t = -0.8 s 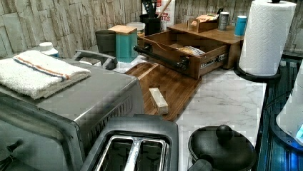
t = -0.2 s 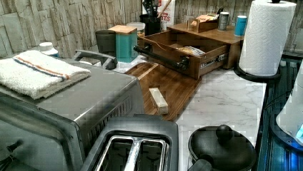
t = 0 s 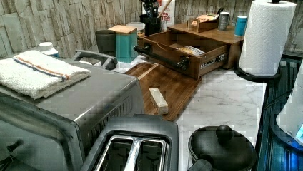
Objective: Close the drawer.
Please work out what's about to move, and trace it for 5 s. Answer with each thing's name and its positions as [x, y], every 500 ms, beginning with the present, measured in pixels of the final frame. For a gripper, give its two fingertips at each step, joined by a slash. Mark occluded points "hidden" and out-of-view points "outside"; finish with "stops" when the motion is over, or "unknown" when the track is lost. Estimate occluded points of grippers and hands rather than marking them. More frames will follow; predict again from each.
wooden drawer with black handle: [182, 53] [182, 53] [182, 53] [182, 53] [182, 53] [182, 53] [182, 53] [182, 53] [182, 53] [190, 51] [198, 49]
black robot gripper: [152, 21]/[155, 21] [153, 25]/[156, 25] [154, 28]/[157, 27] [153, 30]/[156, 29] [147, 43]/[150, 42] [146, 58]/[149, 57] [143, 62]/[146, 61] [142, 59]/[145, 58] [144, 57]/[147, 57] [153, 54]/[156, 54] [164, 50]/[167, 49]

